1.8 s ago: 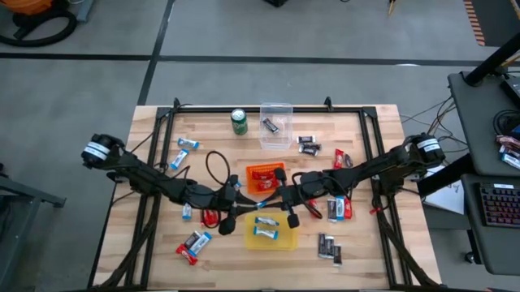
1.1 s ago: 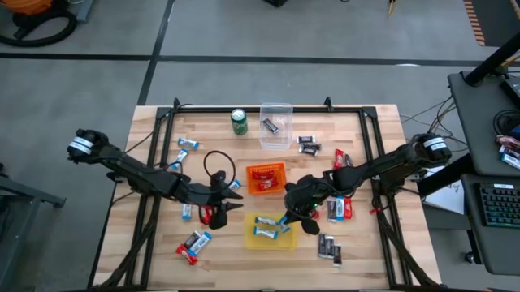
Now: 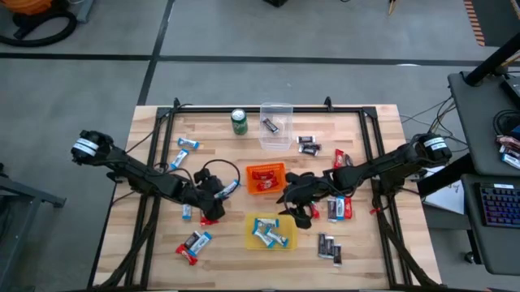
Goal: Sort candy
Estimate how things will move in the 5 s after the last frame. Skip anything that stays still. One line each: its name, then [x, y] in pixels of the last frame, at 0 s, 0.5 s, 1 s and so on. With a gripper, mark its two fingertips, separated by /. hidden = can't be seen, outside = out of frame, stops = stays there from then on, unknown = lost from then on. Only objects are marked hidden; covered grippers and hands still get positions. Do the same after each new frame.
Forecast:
blue and white candy bar: [230, 189] [230, 189] [232, 189] [232, 188] [236, 191] [248, 204] [260, 216] [269, 223] stops
robot's left gripper: [225, 188]/[228, 197] [223, 185]/[227, 193] [225, 187]/[228, 194] [225, 190]/[226, 192] [232, 191]/[233, 195] [256, 213]/[256, 217] [262, 225]/[261, 230] [258, 219]/[257, 230] [246, 196]/[245, 208] [236, 179]/[237, 190] [235, 174]/[237, 185]
robot's right gripper: [279, 213]/[277, 204] [277, 212]/[275, 202] [276, 211]/[275, 201] [275, 211]/[273, 201] [276, 211]/[274, 201] [289, 202]/[289, 193] [289, 194]/[291, 185] [289, 182]/[292, 174] [313, 145]/[317, 142] [316, 151]/[321, 146] [317, 148]/[318, 147]

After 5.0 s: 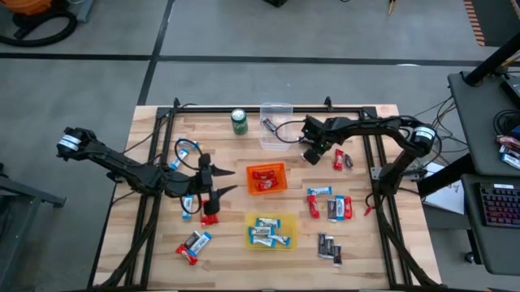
dark brown chocolate bar: hidden hidden hidden [310, 146] [310, 145] [310, 140] hidden hidden hidden [275, 120] [274, 121]
robot's left gripper: [235, 174]/[237, 185] [234, 171]/[237, 183] [234, 172]/[237, 183] [234, 172]/[237, 183] [234, 172]/[237, 183] [234, 171]/[237, 182] [234, 159]/[238, 169] [222, 146]/[227, 155] [206, 142]/[213, 149] [197, 150]/[204, 156] [182, 155]/[189, 161]
robot's right gripper: [317, 148]/[318, 147] [315, 135]/[315, 135] [306, 131]/[306, 131] [316, 149]/[317, 142] [318, 148]/[318, 143] [318, 139]/[319, 139] [295, 114]/[295, 114] [279, 114]/[279, 113] [278, 117]/[280, 111] [285, 124]/[287, 117] [282, 131]/[284, 123]

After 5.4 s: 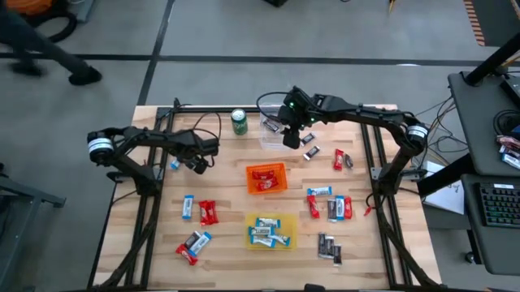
blue and white candy bar: [179, 159] [179, 160] [182, 160] [214, 157] [235, 166] [256, 175] [261, 178] [269, 186] [279, 195] [279, 213] [280, 224]
robot's left gripper: [178, 154]/[186, 160] [176, 157]/[182, 161] [181, 158]/[182, 158] [217, 160]/[217, 160] [249, 172]/[249, 172] [260, 180]/[260, 180] [261, 179]/[261, 181] [258, 175]/[259, 181] [248, 167]/[250, 176] stops
robot's right gripper: [281, 133]/[283, 125] [282, 135]/[284, 127] [280, 142]/[281, 135] [279, 153]/[279, 146] [262, 176]/[260, 168] [262, 182]/[259, 174] [262, 182]/[261, 180] [265, 179]/[265, 178] [279, 198]/[279, 198] [284, 218]/[284, 217] [285, 224]/[283, 217]

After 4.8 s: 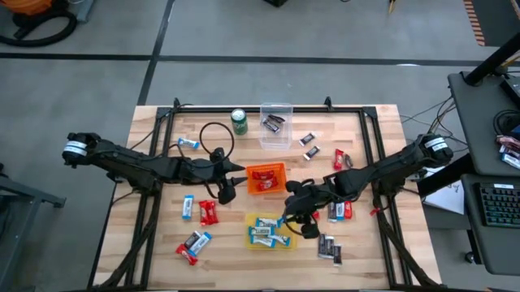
blue and white candy bar: [279, 222] [281, 228] [282, 232] stops
blue and white candy bar: [188, 143] [188, 143] [188, 143] hidden hidden hidden hidden hidden hidden hidden [253, 172]
robot's left gripper: [245, 170]/[247, 178] [245, 169]/[247, 177] [243, 161]/[247, 167] [240, 149]/[243, 154] [221, 138]/[224, 141] [203, 139]/[208, 145] [194, 138]/[198, 145] [190, 142]/[193, 148] [199, 145]/[199, 146] [233, 148]/[233, 148] [253, 176]/[253, 176]
robot's right gripper: [285, 222]/[283, 218] [286, 223]/[282, 214] [291, 209]/[287, 201] [291, 196]/[289, 188] [285, 173]/[284, 166] [285, 170]/[284, 163] [285, 171]/[284, 164] [286, 171]/[285, 164] [286, 171]/[285, 165] [283, 171]/[282, 164] [279, 184]/[277, 175]

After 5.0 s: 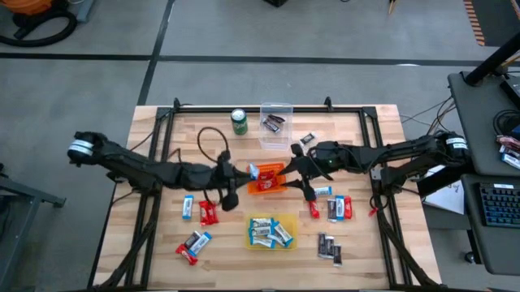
blue and white candy bar: [253, 172] [265, 194] [268, 197] [268, 199] [273, 208] [276, 218] [277, 225] stops
robot's left gripper: [254, 177]/[254, 178] [264, 202]/[264, 203] [267, 204]/[267, 204] [269, 206]/[269, 206] [269, 204]/[269, 209] [253, 201]/[254, 207] [232, 199]/[234, 203] [212, 209]/[216, 212] [198, 207]/[202, 210] [200, 210]/[203, 212] [203, 209]/[203, 209]
robot's right gripper: [279, 185]/[277, 176] [283, 208]/[280, 196] [278, 208]/[276, 196] [268, 205]/[267, 193] [269, 205]/[269, 204] [280, 224]/[279, 222] [283, 228]/[280, 219] [281, 221]/[278, 211] stops

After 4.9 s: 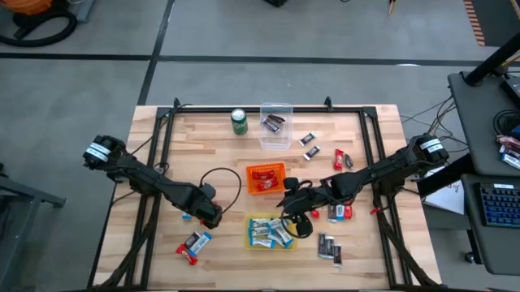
red candy bar: [205, 213] hidden [246, 183] [258, 179] stops
red candy bar: [313, 207] [313, 207] [313, 207] [313, 207] hidden hidden hidden hidden [289, 187] [274, 180] [268, 178]
robot's left gripper: [202, 210]/[202, 210] [209, 210]/[209, 210] [245, 180]/[245, 180] [258, 172]/[258, 172] [259, 169]/[258, 173] [254, 173]/[254, 180] [252, 196]/[252, 201] [248, 207]/[248, 213] [239, 204]/[239, 210] [227, 194]/[229, 199] [227, 194]/[229, 199]
robot's right gripper: [280, 217]/[278, 208] [280, 217]/[278, 208] [281, 217]/[279, 208] [292, 215]/[291, 206] [294, 215]/[293, 206] [305, 211]/[308, 204] [312, 207]/[316, 201] [314, 205]/[314, 204] [297, 188]/[297, 187] [271, 179]/[271, 178] [270, 179]/[273, 171]

